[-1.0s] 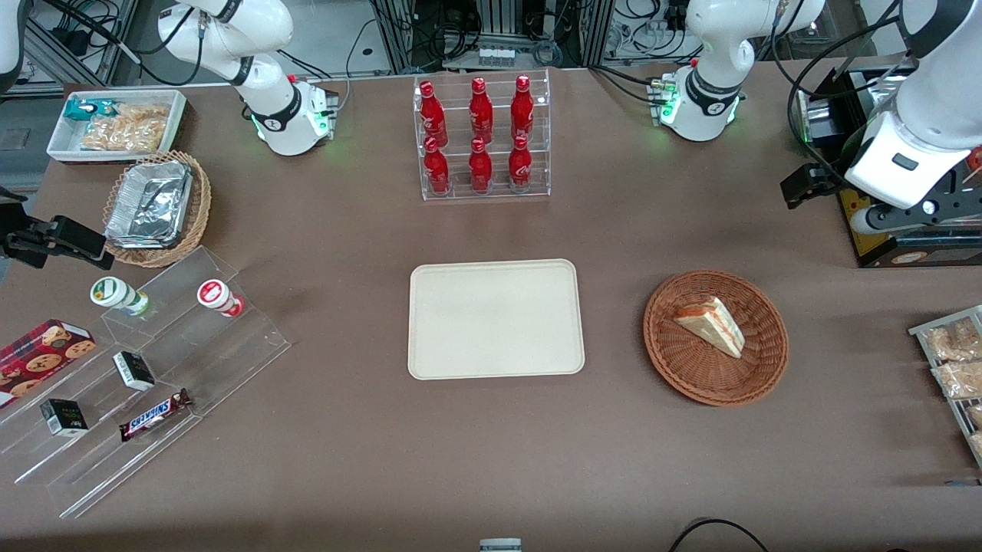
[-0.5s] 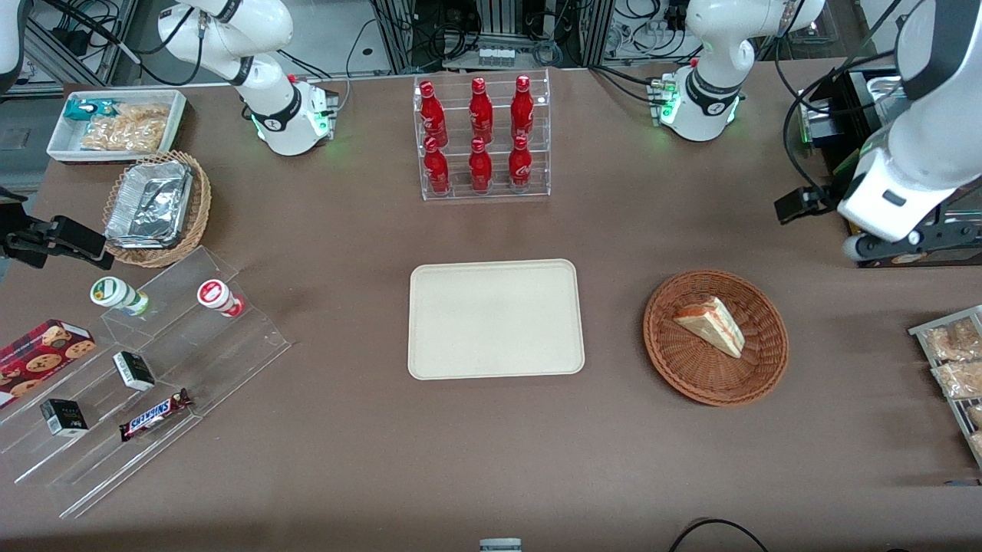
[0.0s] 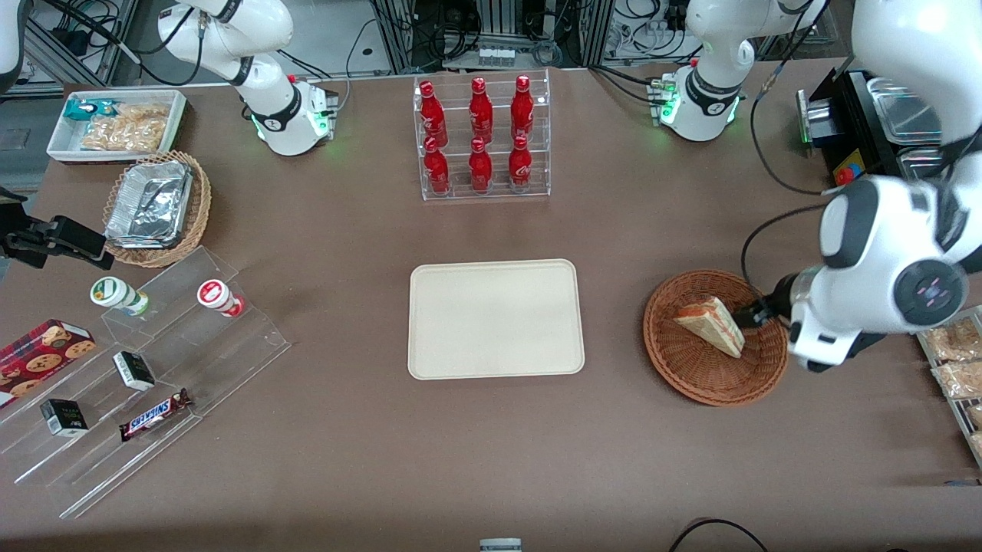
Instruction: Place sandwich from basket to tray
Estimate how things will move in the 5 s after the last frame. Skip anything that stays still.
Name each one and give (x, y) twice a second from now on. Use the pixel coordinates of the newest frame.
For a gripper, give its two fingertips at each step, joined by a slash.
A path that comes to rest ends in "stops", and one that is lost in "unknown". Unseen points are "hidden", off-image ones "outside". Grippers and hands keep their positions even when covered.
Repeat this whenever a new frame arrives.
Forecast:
triangular sandwich: (710, 325) (710, 325) (710, 325) (709, 327) (658, 325) (562, 314) (508, 309) (500, 313) hidden (500, 313) (500, 313)
gripper: (738, 313)/(780, 288) (705, 344)/(734, 314) (694, 337)/(721, 307) (701, 331)/(713, 317) (655, 342)/(663, 336) (537, 300)/(544, 298) (495, 293)/(503, 292) (487, 307)/(519, 304) (525, 337)/(571, 326) (665, 328)/(719, 316) (767, 271)/(825, 262)

